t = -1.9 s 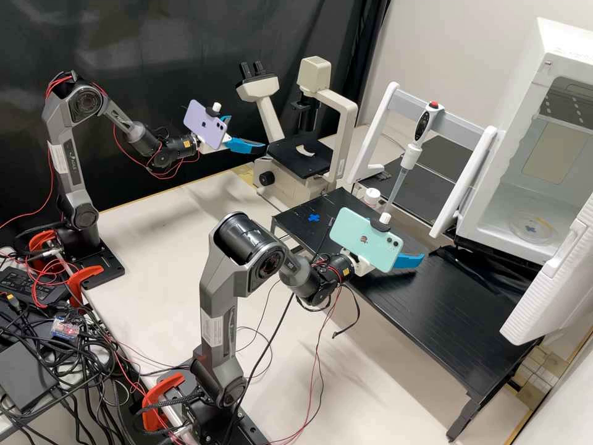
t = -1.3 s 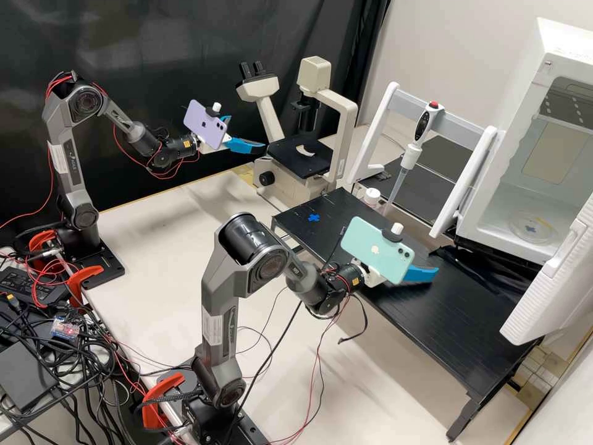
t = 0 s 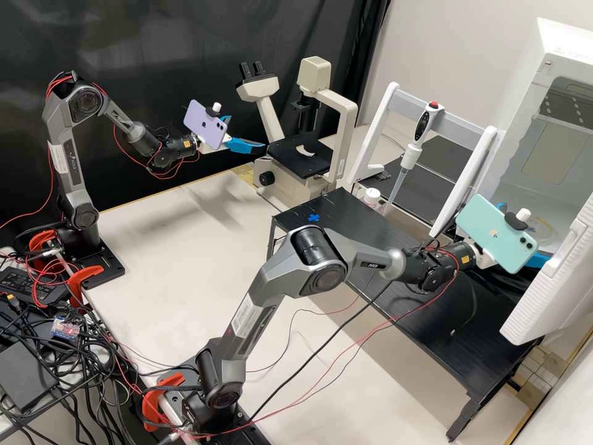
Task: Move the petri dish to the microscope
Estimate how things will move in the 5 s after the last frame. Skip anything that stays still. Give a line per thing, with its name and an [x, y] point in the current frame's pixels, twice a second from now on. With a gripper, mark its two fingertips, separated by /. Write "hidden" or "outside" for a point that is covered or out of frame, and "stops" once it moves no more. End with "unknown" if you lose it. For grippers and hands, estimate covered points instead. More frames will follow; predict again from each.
clear petri dish: [531, 228] [531, 228] [531, 228] [531, 228] [531, 228] [530, 227] [524, 229] [512, 250] [444, 220] [368, 185] [308, 158]
robot's right gripper: [562, 262]/[508, 208] [566, 245]/[509, 199] [560, 251]/[503, 210] [545, 240]/[512, 215] [542, 240]/[509, 216] [542, 240]/[509, 216] [538, 247]/[505, 222] [533, 263]/[501, 232] [486, 244]/[452, 214] [381, 189]/[343, 174] [322, 152]/[285, 148]

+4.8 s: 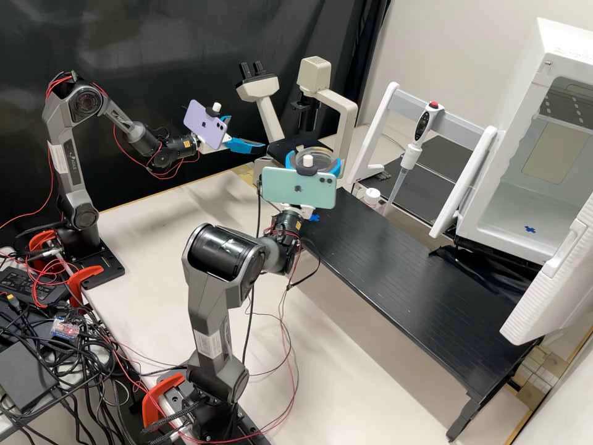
clear petri dish: [315, 160] [297, 154] hidden hidden hidden hidden [297, 148] stops
robot's right gripper: [337, 163]/[300, 155] [313, 156]/[279, 153] [321, 157]/[289, 152] [318, 150]/[287, 143] [327, 154]/[274, 145] [327, 160]/[275, 150] [313, 159]/[256, 155] [312, 165]/[249, 163] [381, 251]/[325, 215] [391, 271]/[339, 226] [397, 277]/[347, 229]

